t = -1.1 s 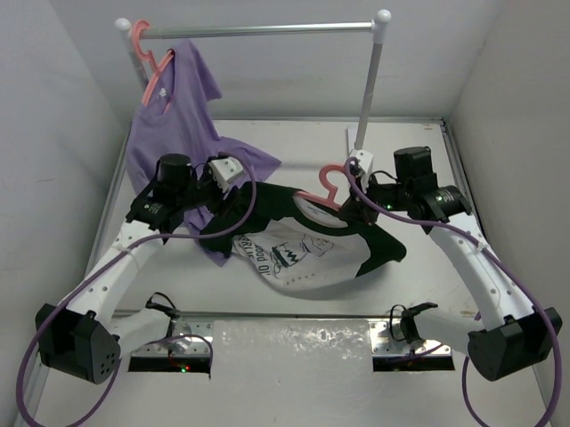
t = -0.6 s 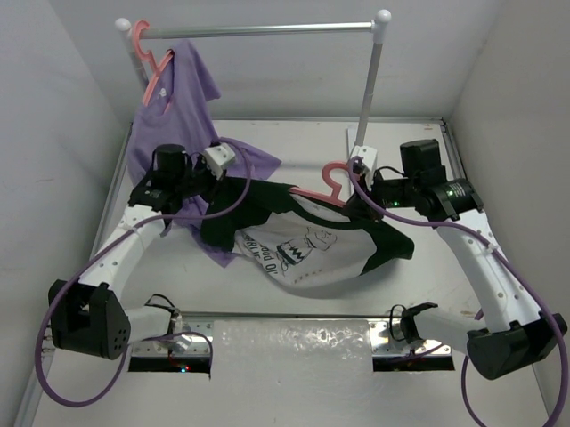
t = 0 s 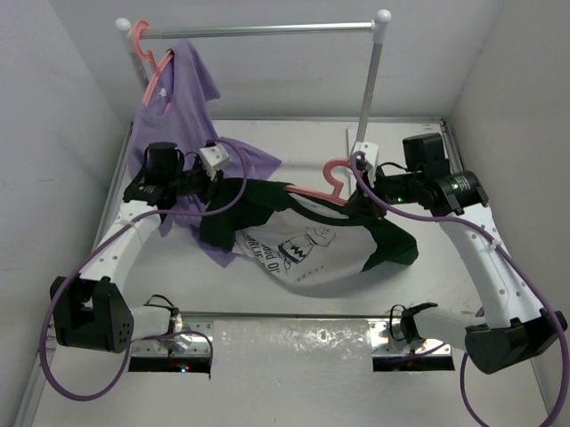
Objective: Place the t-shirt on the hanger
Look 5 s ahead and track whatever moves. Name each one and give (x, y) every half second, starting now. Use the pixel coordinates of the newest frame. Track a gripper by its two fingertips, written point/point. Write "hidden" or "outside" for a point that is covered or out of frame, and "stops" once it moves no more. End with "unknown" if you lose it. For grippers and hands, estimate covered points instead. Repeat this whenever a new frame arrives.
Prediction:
green and white t-shirt: (305, 231) (311, 237) (310, 240) (310, 237) (285, 212) (248, 178) (220, 149) stops
pink plastic hanger: (332, 192) (321, 195) (314, 195) (311, 194) (267, 167) (223, 115) (191, 60) (195, 59) stops
robot's left gripper: (229, 183)/(231, 187) (253, 157)/(257, 188) (272, 189)/(273, 204) (274, 205)/(274, 208) (239, 201)/(241, 203) (188, 155)/(191, 156) (181, 105)/(184, 106) (190, 105)/(194, 106) (163, 133)/(204, 147) (168, 215)/(196, 238) (182, 244)/(201, 271)
robot's right gripper: (343, 208)/(344, 207) (333, 212)/(334, 210) (326, 209)/(327, 208) (325, 206)/(325, 203) (320, 196)/(340, 171) (323, 185)/(348, 162) (325, 189)/(351, 166) (329, 195)/(354, 171) (333, 211)/(361, 194) (350, 243)/(381, 237) (355, 246)/(385, 246)

